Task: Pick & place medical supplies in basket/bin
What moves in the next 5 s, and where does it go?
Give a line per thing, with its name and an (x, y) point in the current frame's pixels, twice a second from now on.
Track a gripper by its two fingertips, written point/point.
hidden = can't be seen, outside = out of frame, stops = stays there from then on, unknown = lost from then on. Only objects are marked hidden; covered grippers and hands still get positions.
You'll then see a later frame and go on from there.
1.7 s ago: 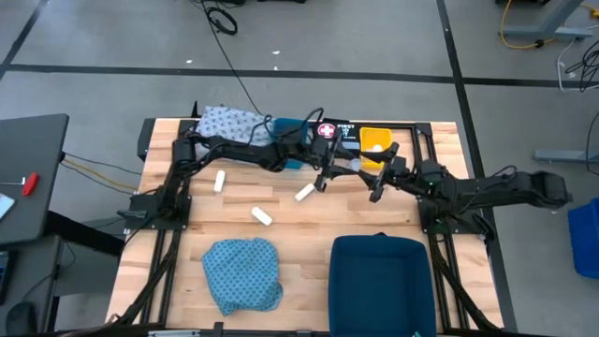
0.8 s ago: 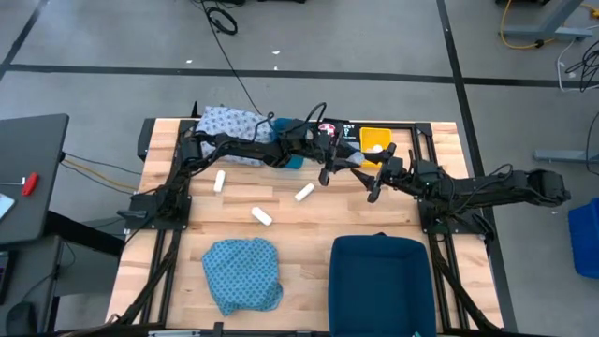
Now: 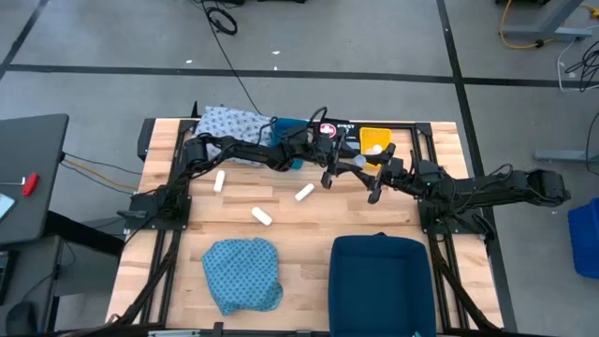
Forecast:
small translucent plastic cup: (359, 161) (359, 160) (359, 160) (358, 159) (357, 159) (356, 161) (356, 161) (367, 146) (377, 142) (380, 144) (382, 148)
robot's left gripper: (364, 159)/(362, 168) (364, 159)/(362, 168) (365, 157)/(360, 172) (360, 149)/(350, 168) (361, 152)/(356, 171) (364, 159)/(362, 180) (327, 149)/(327, 168) (308, 178)/(306, 199) (302, 183)/(300, 205) stops
robot's right gripper: (352, 168)/(356, 155) (353, 165)/(355, 158) (353, 165)/(355, 158) (353, 163)/(356, 156) (353, 164)/(356, 158) (352, 167)/(355, 161) (352, 168)/(355, 161) (361, 151)/(366, 147) (373, 145)/(379, 143) (380, 152)/(386, 151) (380, 157)/(386, 155)

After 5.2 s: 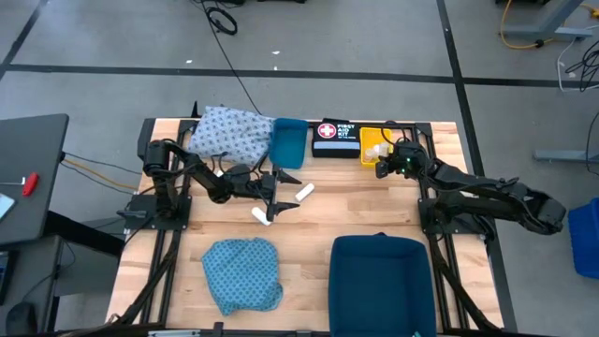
white gauze roll: (304, 192) (304, 192) (304, 192) (304, 192) (304, 192) (305, 193) (312, 197) (316, 186) (307, 163) (298, 153) (291, 145)
robot's left gripper: (302, 184)/(300, 205) (302, 184)/(300, 205) (303, 185)/(303, 204) (306, 184)/(310, 203) (302, 183)/(307, 202) (302, 189)/(306, 202) (308, 198)/(308, 201) (315, 193)/(315, 195) (300, 154)/(302, 156) (291, 148)/(292, 150) (289, 147)/(294, 152)
robot's right gripper: (380, 157)/(386, 155) (378, 156)/(387, 153) (366, 148)/(374, 142) (358, 154)/(364, 146) (357, 157)/(364, 149) stops

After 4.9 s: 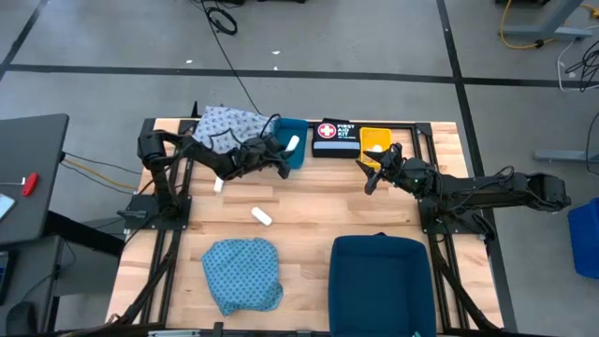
white gauze roll: (262, 216) (262, 216) (262, 216) (262, 216) (262, 216) (264, 216) (275, 208) (279, 182) (284, 156) (287, 141) (290, 143)
robot's left gripper: (289, 147)/(294, 152) (290, 145)/(297, 155) (287, 168)/(289, 182) (269, 204)/(264, 219) (263, 207)/(258, 222) (261, 206)/(259, 215) (282, 213)/(282, 215) (290, 185)/(290, 187) (285, 154)/(287, 155) (286, 138)/(288, 139) (293, 145)/(295, 146)

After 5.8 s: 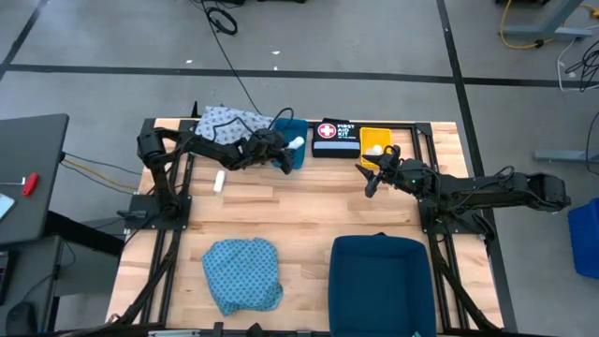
white gauze roll: (219, 181) (219, 181) (219, 181) (219, 181) hidden hidden hidden (253, 184) (279, 177) (288, 153) (289, 139)
robot's left gripper: (291, 145)/(295, 151) (290, 142)/(296, 150) (263, 158)/(269, 167) (227, 167)/(235, 177) (217, 178)/(225, 187) (216, 178)/(225, 187) (221, 186)/(228, 193) (249, 189)/(250, 191) (282, 177)/(282, 179) (291, 158)/(292, 160) (288, 144)/(290, 145)

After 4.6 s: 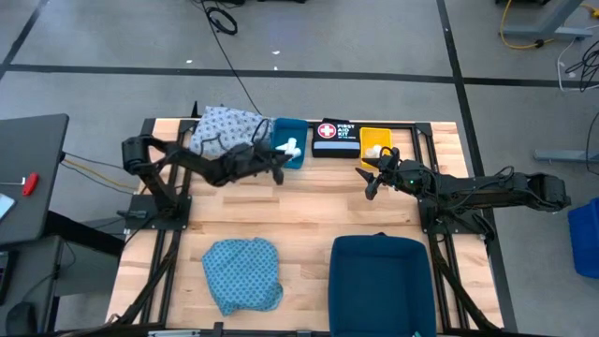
turquoise patterned folded cloth: (242, 275) (242, 275) (242, 275) (242, 275) (242, 275) (242, 275) (242, 276) (242, 282) (243, 291) (243, 301) (247, 303)
robot's left gripper: (291, 153)/(292, 155) (287, 144)/(289, 145) (286, 147)/(290, 151) (286, 145)/(293, 154) (293, 173)/(295, 182) (260, 217)/(257, 229) (237, 235)/(235, 250) (237, 251)/(234, 265) (240, 265)/(233, 275) (243, 278)/(236, 289) (241, 291)/(234, 304)
robot's right gripper: (356, 168)/(362, 160) (356, 168)/(362, 160) (356, 168)/(362, 160) (356, 168)/(362, 160) (356, 169)/(362, 160) (353, 175)/(358, 166) (351, 183)/(354, 174) stops

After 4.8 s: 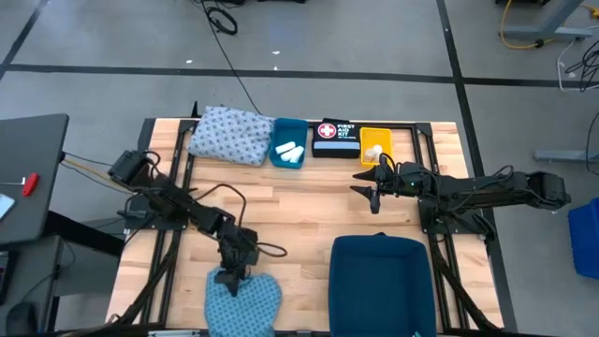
turquoise patterned folded cloth: (242, 307) (253, 296) (264, 285) (276, 263) (290, 233) (279, 225) (277, 229) (279, 234) (284, 243) (290, 241) (301, 213)
robot's left gripper: (240, 284)/(235, 297) (238, 300)/(234, 306) (239, 295)/(238, 295) (257, 251)/(256, 251) (273, 217)/(273, 217) (276, 212)/(276, 214) (276, 195)/(273, 210) (275, 217)/(274, 230) (278, 231)/(278, 232) (292, 227)/(292, 228) (293, 203)/(293, 204)

